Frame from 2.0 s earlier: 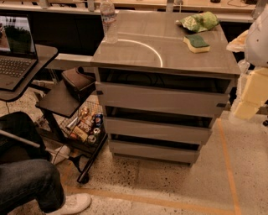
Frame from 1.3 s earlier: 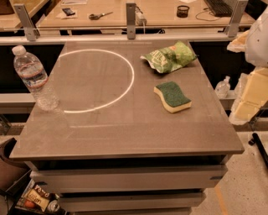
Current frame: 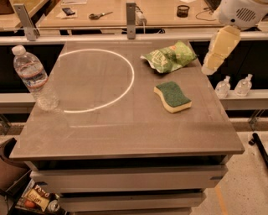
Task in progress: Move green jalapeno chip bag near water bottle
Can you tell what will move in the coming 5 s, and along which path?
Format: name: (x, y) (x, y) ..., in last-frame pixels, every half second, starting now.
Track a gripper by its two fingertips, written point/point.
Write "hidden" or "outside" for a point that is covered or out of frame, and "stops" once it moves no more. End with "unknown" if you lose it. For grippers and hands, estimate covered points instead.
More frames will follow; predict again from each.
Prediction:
green jalapeno chip bag: (170, 58) (170, 58) (170, 58) (170, 58) (170, 58) (170, 58) (170, 58) (170, 58) (165, 57) (166, 55) (165, 55)
robot gripper with yellow fingers: (206, 71)/(213, 16) (190, 60)/(202, 13) (179, 57)/(194, 17) (171, 57)/(189, 22) (167, 60)/(187, 26) (164, 62)/(185, 30) (164, 64)/(182, 36) (164, 65)/(179, 41) (166, 64)/(175, 47) (167, 61)/(172, 50) (167, 59)/(170, 51)

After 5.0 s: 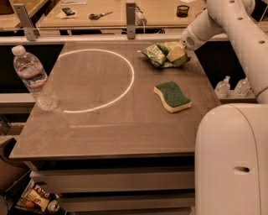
green jalapeno chip bag: (165, 55) (165, 55) (165, 55) (165, 55) (167, 52) (170, 48) (174, 43) (173, 41) (167, 44) (156, 52) (141, 64)
robot gripper with yellow fingers: (167, 59)/(170, 51) (167, 59)/(170, 51) (167, 59)/(170, 51) (167, 59)/(170, 51) (169, 56)/(173, 47) (173, 51)/(176, 42) (176, 45)/(180, 37) (176, 43)/(179, 35) (170, 46)/(173, 37) (159, 54)/(162, 44) (146, 66)/(147, 55)

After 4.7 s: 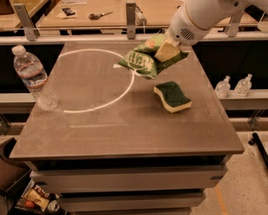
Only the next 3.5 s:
green jalapeno chip bag: (152, 57) (136, 68) (123, 75) (112, 78) (101, 80) (93, 82) (90, 84) (89, 88)
robot gripper with yellow fingers: (155, 58)/(157, 48) (141, 69)/(142, 58) (130, 74)/(129, 63) (121, 76)/(118, 64) (112, 78)/(108, 65) (105, 80)/(100, 66) (101, 81)/(96, 67) (100, 86)/(93, 63)

